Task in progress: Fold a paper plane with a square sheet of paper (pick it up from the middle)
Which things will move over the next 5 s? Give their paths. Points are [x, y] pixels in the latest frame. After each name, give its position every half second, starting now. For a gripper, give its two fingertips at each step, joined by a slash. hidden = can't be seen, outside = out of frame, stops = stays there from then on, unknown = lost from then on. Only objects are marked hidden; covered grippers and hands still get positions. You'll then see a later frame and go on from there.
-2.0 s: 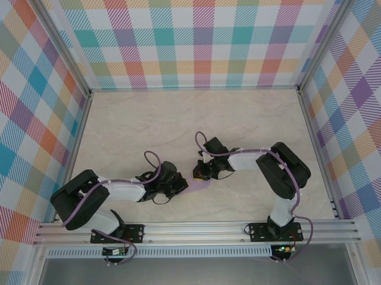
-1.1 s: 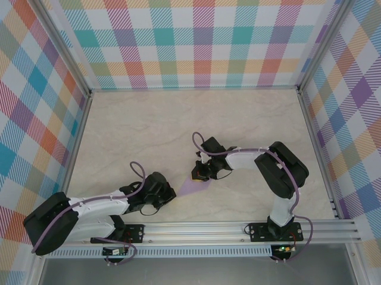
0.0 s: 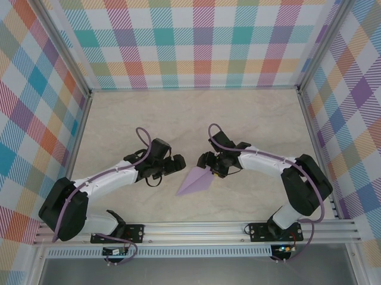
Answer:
folded purple paper: [196, 182] [196, 182] [196, 182] [196, 182] [194, 174] [191, 161] [188, 147] [177, 145] [164, 146] [162, 153] [163, 161]
robot's left gripper: [165, 170]/[181, 164] [162, 171]/[180, 163] [161, 171]/[179, 163] [161, 171]/[179, 163] [161, 172]/[178, 162] [172, 164]/[181, 152] [179, 154]/[182, 143] [180, 148]/[181, 145] [168, 148]/[168, 147] [148, 155]/[148, 155] [163, 164]/[165, 165]
robot's right gripper: [200, 167]/[212, 173] [194, 167]/[203, 172] [192, 169]/[199, 174] [191, 173]/[197, 177] [196, 165]/[197, 165] [194, 138]/[194, 138] [188, 135]/[188, 136] [187, 136]/[187, 137] [196, 135]/[206, 142] [208, 143]/[222, 149] [216, 148]/[231, 154]

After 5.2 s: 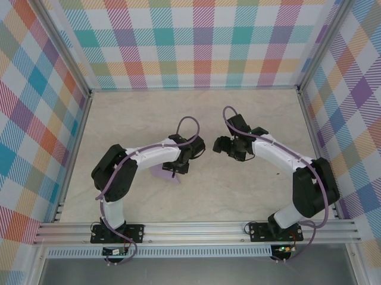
folded purple paper: [164, 164] [164, 164] [164, 165] [165, 165] [179, 164] [183, 163] [183, 164] [184, 164] [185, 163] [187, 162] [191, 159]
robot's left gripper: [168, 167]/[177, 169] [158, 157]/[176, 151] [128, 166]/[145, 153] [127, 173]/[142, 159] [132, 173]/[147, 159] [143, 174]/[157, 160] [161, 175]/[172, 164] [172, 177]/[179, 170] [178, 174]/[183, 169] [181, 169]/[184, 167] [185, 164]/[185, 164]
robot's right gripper: [217, 149]/[232, 155] [207, 149]/[221, 154] [173, 168]/[183, 167] [162, 174]/[171, 173] [181, 175]/[190, 172] [185, 169]/[194, 168] [187, 167]/[194, 167] [190, 165]/[196, 167] [191, 164]/[196, 167] [191, 163]/[196, 166] [194, 160]/[202, 162]

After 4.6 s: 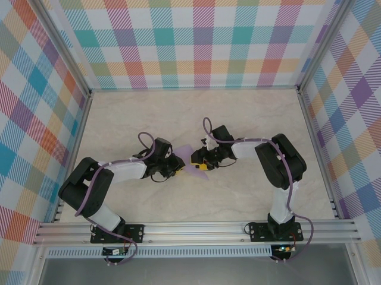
robot's left gripper: [182, 168]/[184, 166] [185, 163]/[185, 163] [187, 162]/[187, 162] [186, 162]/[186, 162] [185, 162]/[185, 161] [166, 161]/[171, 156] [176, 167]/[179, 163] [182, 167]/[183, 165] stops
robot's right gripper: [191, 163]/[196, 166] [194, 158]/[204, 159] [193, 172]/[203, 165] [191, 171]/[197, 164] [193, 167]/[195, 165] [192, 170]/[193, 169] [188, 173]/[188, 173] [186, 176]/[188, 175] [186, 174]/[189, 174] stops

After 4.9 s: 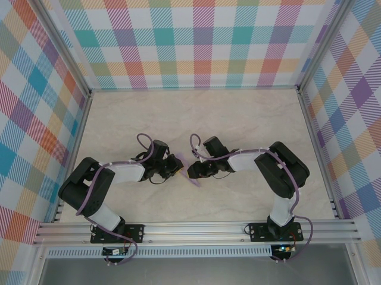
robot's right gripper: [188, 176]/[191, 175] [189, 176]/[191, 176] [189, 178]/[191, 178] [190, 179]/[192, 179] [191, 180]/[193, 180] [192, 179]/[194, 179] [193, 181]/[195, 181] [193, 182]/[195, 182] stops

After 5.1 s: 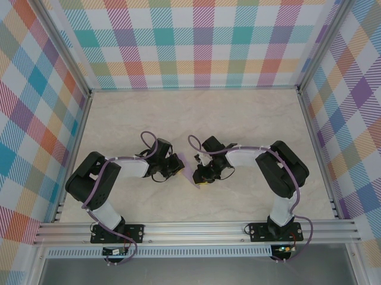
robot's right gripper: [195, 183]/[197, 183] [190, 175]/[190, 175] [188, 179]/[188, 179] [189, 181]/[189, 181] [193, 184]/[193, 184] [196, 187]/[196, 187] [198, 187]/[198, 187] [190, 179]/[190, 179] stops

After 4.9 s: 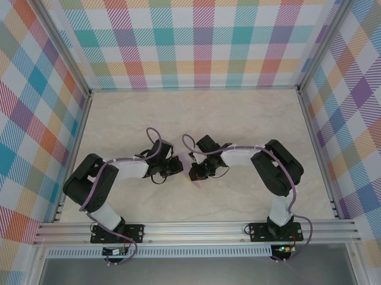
robot's left gripper: [180, 168]/[181, 168] [170, 161]/[170, 161] [161, 155]/[162, 154] [177, 165]/[178, 164] [177, 162]/[177, 162] [166, 155]/[166, 155] [177, 158]/[177, 158] [181, 167]/[181, 167] stops
robot's right gripper: [191, 181]/[191, 181] [191, 181]/[191, 181] [191, 181]/[191, 181] [191, 181]/[191, 181] [191, 181]/[191, 181] [191, 181]/[191, 181] [193, 182]/[193, 182] [193, 182]/[193, 182] [193, 182]/[193, 182] [197, 187]/[197, 187] [202, 193]/[202, 193]

